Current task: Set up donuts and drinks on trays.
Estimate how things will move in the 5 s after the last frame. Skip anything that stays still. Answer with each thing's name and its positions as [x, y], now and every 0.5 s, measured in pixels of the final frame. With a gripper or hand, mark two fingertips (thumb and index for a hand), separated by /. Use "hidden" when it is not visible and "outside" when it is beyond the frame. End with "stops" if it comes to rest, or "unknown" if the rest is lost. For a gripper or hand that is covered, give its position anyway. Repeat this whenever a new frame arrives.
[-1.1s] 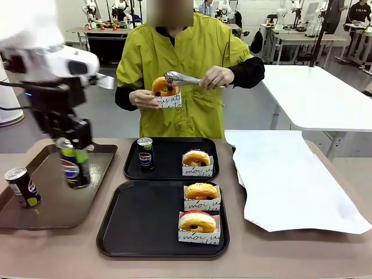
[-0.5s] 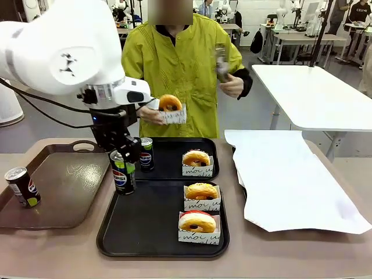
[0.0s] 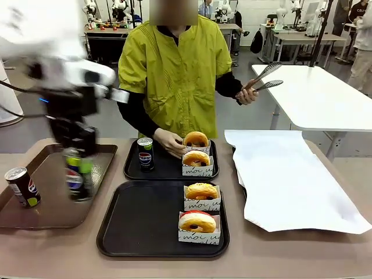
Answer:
black Pepsi can: [78, 175] [44, 173] [77, 184] [117, 196] [124, 195] [130, 195] stops
metal tongs: [260, 83] [254, 84] [243, 85] [237, 86] [239, 87] [240, 89] [242, 91] stops
hand on the left: [183, 140]/[187, 148] [169, 138]/[170, 146] [148, 134]/[144, 139] outside outside outside outside outside outside outside outside
hand on the right: [253, 80]/[252, 96] [247, 82]/[246, 98] [236, 86]/[235, 101] [228, 87]/[229, 102] [230, 89]/[231, 104] [232, 90]/[233, 105] [234, 91]/[234, 106] stops
robot's left gripper: [86, 172]/[72, 164] [46, 168]/[34, 159] [85, 180]/[71, 170] [129, 200]/[115, 189] [134, 202]/[122, 191] [138, 194]/[125, 184] [140, 179]/[117, 166] [117, 170]/[91, 158] [120, 170]/[95, 157] [114, 154]/[87, 150] [30, 94]/[23, 121]

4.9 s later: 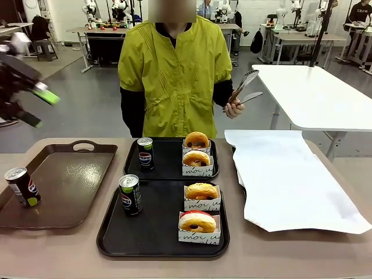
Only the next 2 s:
robot's left gripper: [50, 102]/[37, 125] outside outside outside outside

